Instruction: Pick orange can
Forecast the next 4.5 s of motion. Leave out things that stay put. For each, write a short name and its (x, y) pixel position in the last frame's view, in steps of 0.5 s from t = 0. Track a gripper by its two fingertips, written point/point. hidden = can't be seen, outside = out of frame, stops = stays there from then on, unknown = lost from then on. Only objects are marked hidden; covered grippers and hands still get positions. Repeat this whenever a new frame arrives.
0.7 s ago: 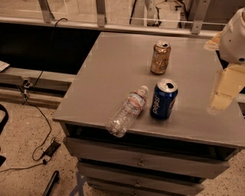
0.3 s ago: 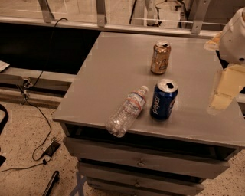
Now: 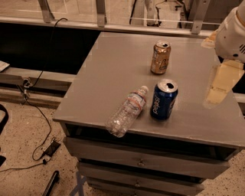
orange can: (161, 57) (161, 57) (161, 57) (161, 57) (161, 57) (162, 56) (163, 54) (165, 50) (169, 44) (174, 38)
robot gripper: (208, 106)/(203, 44) (197, 83)/(199, 28) (183, 71)/(188, 28) (169, 63)/(174, 35) (154, 56)/(160, 43) (154, 52)/(160, 42) (155, 49)/(160, 40) (157, 44)/(162, 37) (161, 36)/(167, 30) (168, 30)/(172, 24)

